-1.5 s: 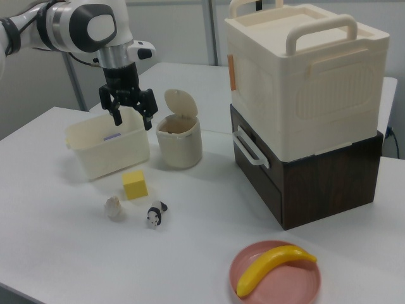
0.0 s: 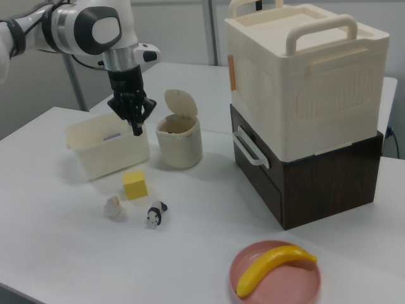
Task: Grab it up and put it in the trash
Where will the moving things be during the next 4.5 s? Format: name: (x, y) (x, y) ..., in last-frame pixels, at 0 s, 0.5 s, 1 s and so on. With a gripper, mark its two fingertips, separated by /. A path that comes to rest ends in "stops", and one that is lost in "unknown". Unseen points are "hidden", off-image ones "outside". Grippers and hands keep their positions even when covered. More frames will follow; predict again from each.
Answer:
crumpled white paper ball: (113, 207) (113, 207) (112, 205) (112, 199) (111, 192) (124, 143) (157, 123) hidden hidden hidden
gripper: (138, 134)/(138, 134) (137, 164)/(115, 163) (112, 190)/(84, 189) (122, 209)/(102, 210) (113, 198)/(108, 198) (127, 146)/(124, 146) (159, 121)/(156, 120) (177, 119)/(166, 116) (173, 126)/(154, 121) (147, 124)/(125, 121)

